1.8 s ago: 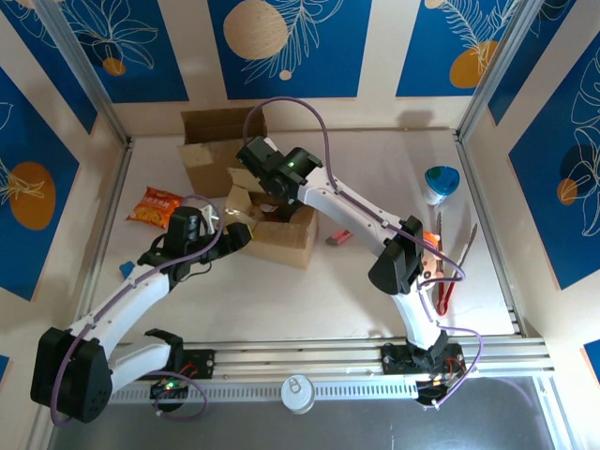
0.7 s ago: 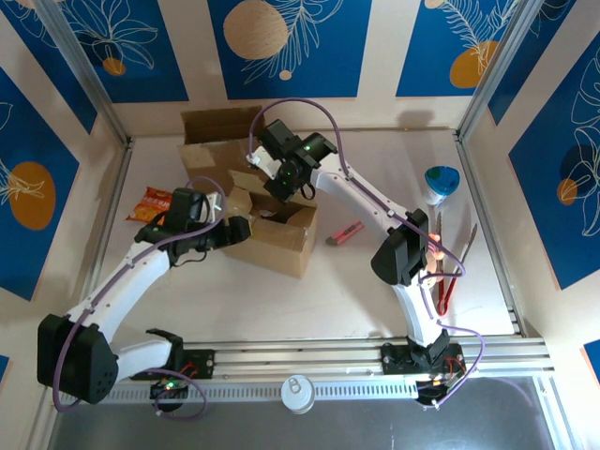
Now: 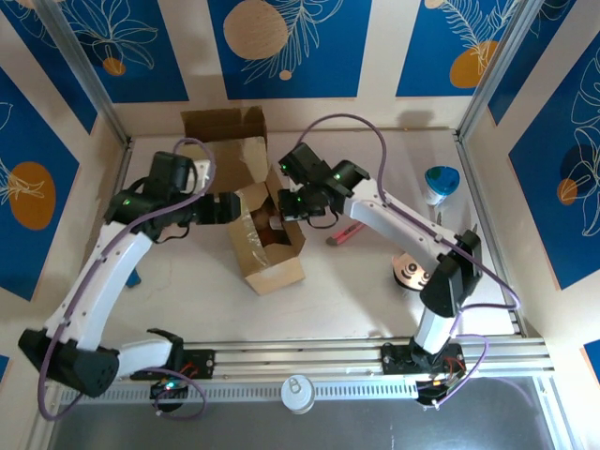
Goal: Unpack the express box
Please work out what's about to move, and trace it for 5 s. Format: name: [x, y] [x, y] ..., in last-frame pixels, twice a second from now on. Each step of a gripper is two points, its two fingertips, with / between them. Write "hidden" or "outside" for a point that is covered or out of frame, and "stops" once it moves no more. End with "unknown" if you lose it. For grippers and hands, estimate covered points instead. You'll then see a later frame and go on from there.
cardboard express box: [265, 234] [254, 244] [254, 243] [256, 241] [260, 240] [259, 240] [259, 240] [271, 230] [275, 238] stops
brown plush monkey: [267, 233] [258, 243] hidden hidden hidden hidden [260, 239] [270, 227] [272, 235] stops
robot's left gripper: [208, 209]/[237, 207] [223, 229]/[255, 237] [214, 233]/[246, 246] [221, 225]/[242, 234] [230, 226]/[231, 226] [223, 230]/[223, 231] [216, 231]/[216, 231] [219, 215]/[248, 225] [257, 194]/[276, 218] [259, 194]/[275, 224] [254, 199]/[259, 208]
robot's right gripper: [286, 212]/[286, 212] [284, 230]/[284, 231] [285, 231]/[285, 231] [288, 228]/[288, 229] [289, 225]/[289, 225] [290, 225]/[290, 225] [294, 229]/[294, 229] [302, 216]/[303, 216] [302, 221]/[303, 221] stops

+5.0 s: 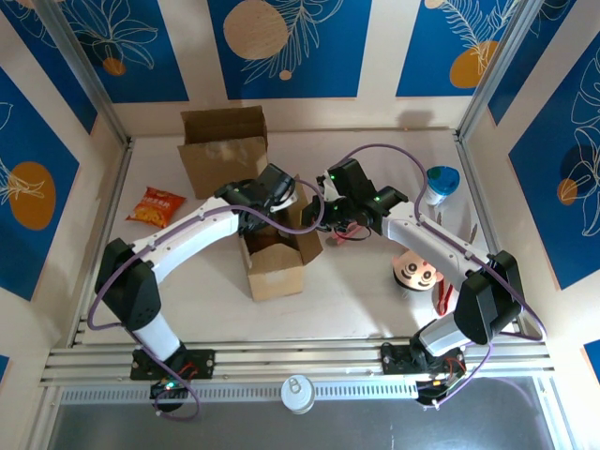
cardboard express box: [276, 241] [276, 234] [274, 231] [271, 231] [271, 234] [271, 236] [270, 235] [268, 232] [266, 231] [266, 232] [276, 244]
robot's left gripper: [254, 199]/[259, 207] [253, 194]/[253, 194] [247, 189]/[248, 190] [244, 191]/[244, 191] [246, 197]/[246, 197] [246, 197]/[246, 198] [246, 198]/[246, 198] [243, 196]/[243, 196] [239, 195]/[240, 195] [238, 198]/[238, 198] [238, 205]/[238, 205]
robot's right gripper: [303, 222]/[303, 222] [304, 217]/[311, 218] [310, 226]/[327, 219] [279, 248]/[279, 248] [271, 229]/[271, 229] [264, 234]/[264, 234] [273, 233]/[273, 233] [269, 241]/[284, 230] [263, 243]/[281, 232] [273, 239]/[274, 238] [272, 243]/[273, 243]

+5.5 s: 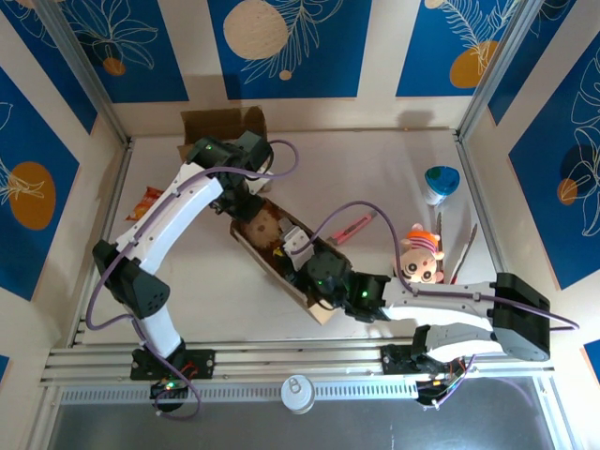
cardboard express box: [288, 260] [281, 248] [280, 245] [265, 223] [257, 213] [262, 205] stops
brown plush monkey: [279, 245] [265, 235] [265, 229] [278, 192] [321, 156] [363, 153] [361, 165] [360, 172] stops
robot's left gripper: [241, 214]/[242, 214] [227, 207]/[227, 208] [225, 215]/[225, 215] [218, 212]/[218, 212] [209, 202]/[210, 202] [207, 183]/[223, 184] [199, 169]/[235, 172] [182, 172]/[220, 176] [163, 185]/[204, 187] [164, 232]/[200, 231] [176, 221]/[210, 223]
robot's right gripper: [278, 246]/[279, 246] [268, 234]/[269, 233] [271, 231]/[272, 230] [287, 200]/[287, 199] [328, 165]/[329, 164] [380, 150]/[381, 150] [365, 153]/[365, 153] [363, 171]/[366, 173] [362, 162]/[391, 173] [392, 200]/[428, 204] [391, 219]/[423, 222]

